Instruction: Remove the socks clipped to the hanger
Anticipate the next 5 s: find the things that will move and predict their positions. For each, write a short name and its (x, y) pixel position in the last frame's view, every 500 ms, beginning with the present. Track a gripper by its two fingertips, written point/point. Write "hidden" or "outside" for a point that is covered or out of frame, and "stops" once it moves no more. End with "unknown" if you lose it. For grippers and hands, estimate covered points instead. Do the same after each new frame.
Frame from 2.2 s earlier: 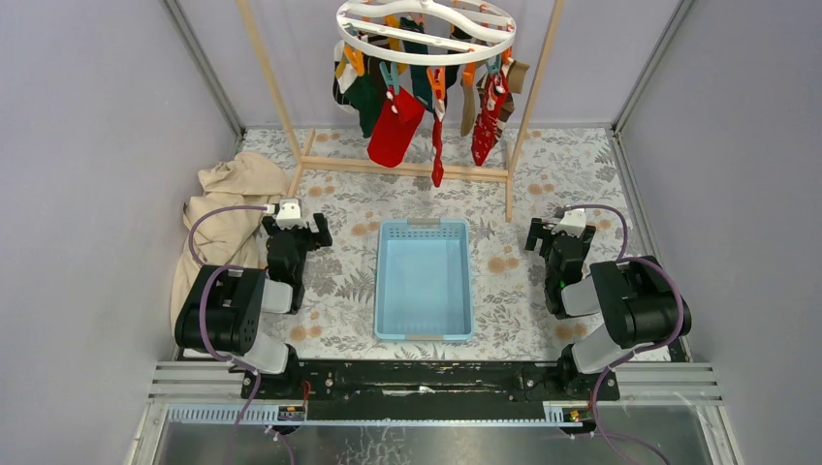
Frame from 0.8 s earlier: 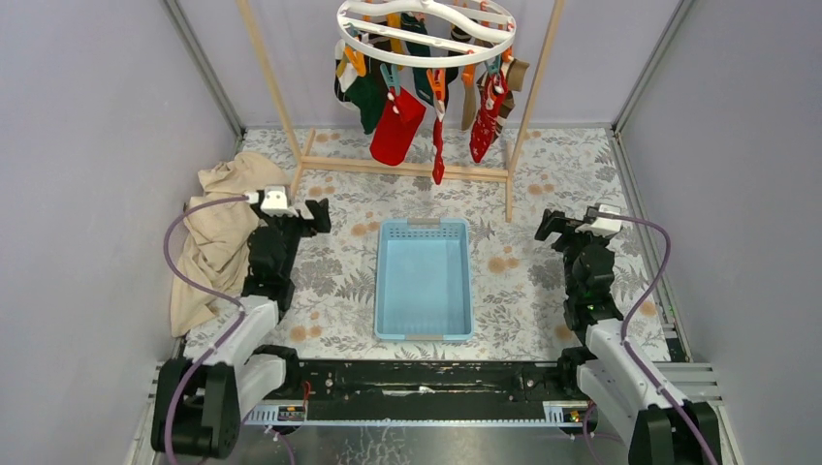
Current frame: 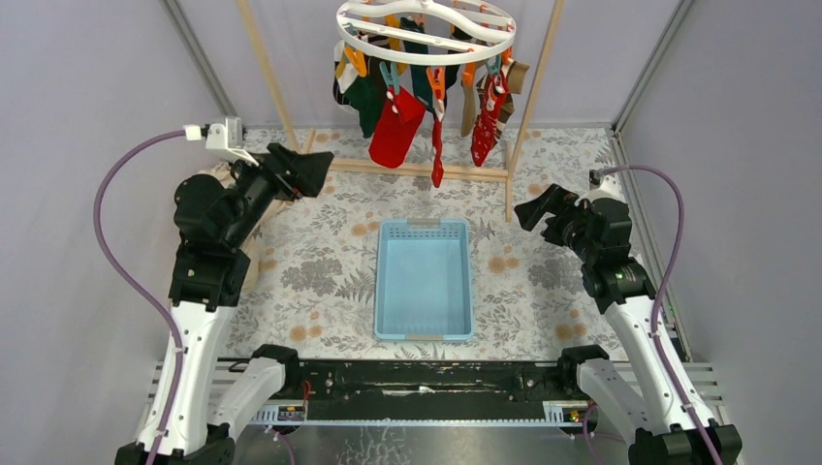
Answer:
robot's left gripper: (299, 152)/(331, 151) (345, 201)/(365, 196) (355, 205)/(371, 200) (340, 202)/(359, 200) (359, 209)/(378, 203) (365, 208)/(388, 204) (349, 212)/(377, 205) (304, 207)/(334, 191) (278, 182)/(305, 167) (281, 195)/(304, 184) (269, 193)/(293, 183)
robot's right gripper: (518, 207)/(546, 218) (499, 201)/(521, 210) (491, 209)/(514, 218) (474, 208)/(497, 215) (456, 214)/(484, 210) (442, 184)/(465, 179) (439, 160)/(465, 157) (500, 185)/(526, 191) (505, 186)/(525, 193) (505, 202)/(523, 207) (506, 203)/(521, 206)

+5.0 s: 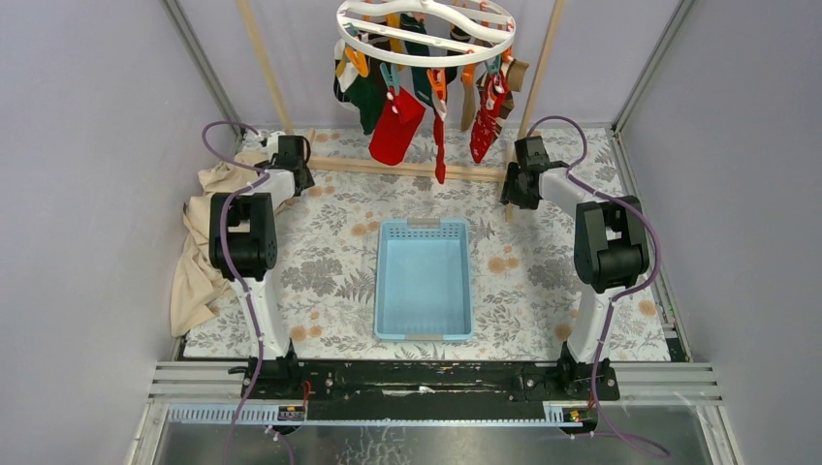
wooden rack: (403, 105) (403, 105) (404, 107) (407, 111) (408, 112) (413, 113) (421, 114) (431, 119) (440, 125) stops
white round clip hanger: (426, 31) (426, 31) (428, 32) (437, 36) (445, 39) (448, 40) (458, 45) (465, 60) (474, 73) stops
red snowflake sock: (439, 139) (437, 140) (440, 141) (447, 147) (460, 151) (460, 150) (475, 154) (474, 178) (485, 189) stops
red pompom sock: (397, 126) (397, 127) (398, 128) (407, 135) (416, 139) (417, 139) (429, 145) (432, 166) (438, 179) stops
dark green sock: (365, 98) (365, 98) (366, 98) (375, 103) (384, 109) (385, 108) (396, 114) (396, 130) (402, 139) stops
red patterned sock: (489, 119) (489, 119) (491, 120) (499, 125) (510, 128) (511, 128) (525, 132) (526, 156) (536, 166) stops
robot's left gripper: (270, 194)/(293, 184) (281, 190)/(294, 186) (287, 196)/(294, 193) (296, 215)/(302, 212) (299, 219)/(305, 216) (299, 219)/(307, 215) (307, 220)/(315, 216) (313, 233)/(321, 229) (313, 243)/(329, 235) (312, 248)/(342, 234) (325, 245)/(355, 231)
robot's right gripper: (506, 203)/(521, 206) (509, 204)/(520, 207) (518, 209)/(518, 209) (524, 226)/(525, 226) (517, 212)/(541, 217) (523, 203)/(537, 206) (531, 215)/(536, 216) (541, 235)/(546, 236) (542, 244)/(553, 247) (536, 222)/(556, 229) (480, 250)/(499, 252)

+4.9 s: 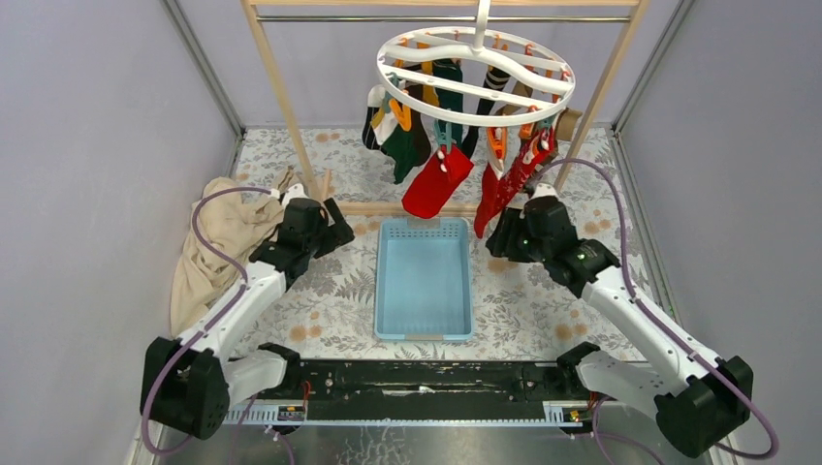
blue plastic basket: (424, 280) (424, 280) (435, 287) (446, 291) stops
red patterned sock: (529, 167) (552, 161) (531, 176) (539, 170) stops
robot's left gripper: (321, 244)/(351, 230) (353, 260)/(385, 252) (383, 278)/(416, 275) (387, 291)/(421, 287) (382, 269)/(419, 267) (384, 240)/(422, 240) (406, 221)/(443, 224) (413, 211)/(451, 216) (417, 193)/(455, 198) (435, 199)/(474, 206) (456, 186)/(497, 192)
robot's right gripper: (488, 243)/(507, 245) (463, 283)/(482, 281) (479, 289)/(481, 289) (490, 295)/(491, 295) (484, 298)/(500, 298) (473, 246)/(498, 244) (484, 230)/(513, 224) (469, 234)/(493, 226) (462, 227)/(489, 219) (475, 217)/(481, 216) (483, 216)/(483, 216)

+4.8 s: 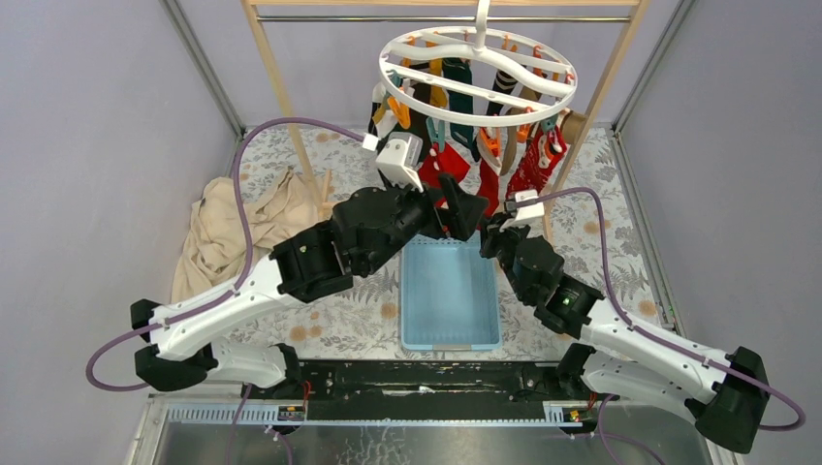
red snowflake sock: (488, 189) (489, 192) (489, 195) hidden (488, 195) hidden hidden (486, 193) (486, 204) (477, 254) (455, 277)
robot's left gripper: (445, 192)/(486, 199) (472, 167)/(518, 171) (477, 160)/(520, 160) (479, 144)/(520, 144) (468, 133)/(505, 132) (479, 136)/(523, 135) (484, 129)/(511, 127) (484, 123)/(497, 122) (478, 123)/(489, 122) (467, 123)/(479, 123) (460, 138)/(475, 137)
robot's right gripper: (480, 215)/(480, 215) (485, 218)/(485, 218) (487, 217)/(487, 217) (489, 216)/(489, 216) (488, 217)/(488, 217) (487, 214)/(487, 214) (486, 217)/(486, 217) (485, 218)/(485, 218) (491, 227)/(491, 227) (479, 249)/(479, 249) (460, 268)/(460, 268)

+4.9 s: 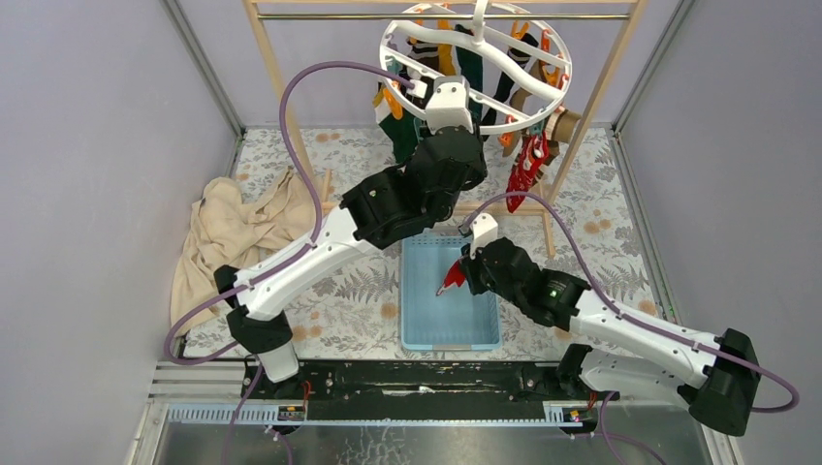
red pompom sock: hidden hidden hidden (432, 167) (434, 171) (431, 174) (435, 175) (441, 174) (442, 180) stops
robot's left gripper: (462, 137)/(475, 137) (452, 140)/(485, 139) (447, 147)/(490, 148) (419, 169)/(464, 174) (353, 194)/(395, 190) (351, 189)/(392, 184) (351, 187)/(391, 181) (383, 153)/(423, 150) (416, 137)/(460, 138) (415, 127)/(461, 129) (420, 114)/(453, 115)
robot's right gripper: (461, 266)/(461, 266) (450, 280)/(467, 270) (443, 263)/(462, 252) (436, 233)/(457, 222) (432, 214)/(452, 203) (437, 193)/(458, 184) (419, 196)/(427, 191) (426, 190)/(426, 190) (429, 197)/(429, 197) stops

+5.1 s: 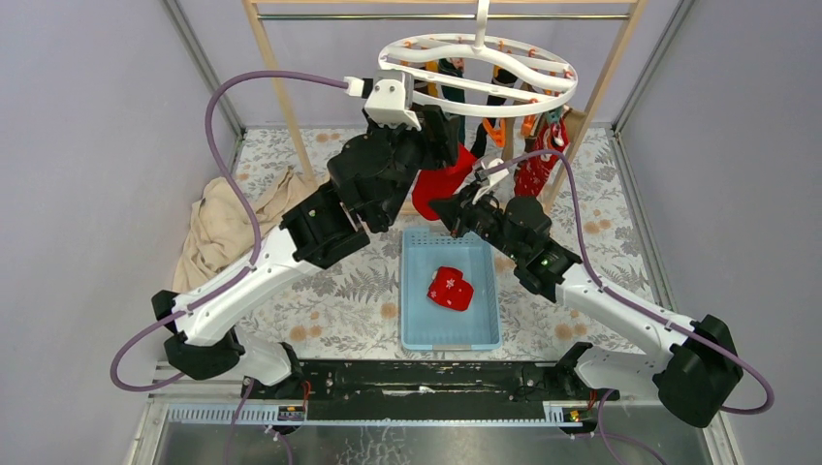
red pompom sock: (443, 181) (445, 194) (448, 222) (454, 247) (459, 269) stops
dark green sock: hidden hidden hidden hidden hidden hidden hidden (407, 149) (417, 150) (438, 144) (430, 167)
red patterned sock: (539, 164) (537, 167) (534, 170) (538, 166) (543, 162) (549, 155) (549, 153) (546, 155) (549, 154) stops
robot's left gripper: (420, 113)/(454, 115) (435, 111)/(444, 112) (434, 107)/(443, 107) (436, 111)/(445, 111) (424, 121)/(455, 123) (404, 133)/(450, 136) (374, 147)/(420, 147) (325, 173)/(368, 166) (321, 182)/(364, 174) (339, 161)/(383, 158) (337, 116)/(377, 111)
robot's right gripper: (431, 200)/(431, 200) (432, 203)/(432, 203) (441, 226)/(441, 226) (437, 275)/(437, 275) (438, 287)/(450, 279) (427, 263)/(453, 246) (407, 222)/(436, 206) (393, 187)/(424, 176) (414, 158)/(418, 157) (434, 154)/(434, 154) (422, 184)/(422, 184)

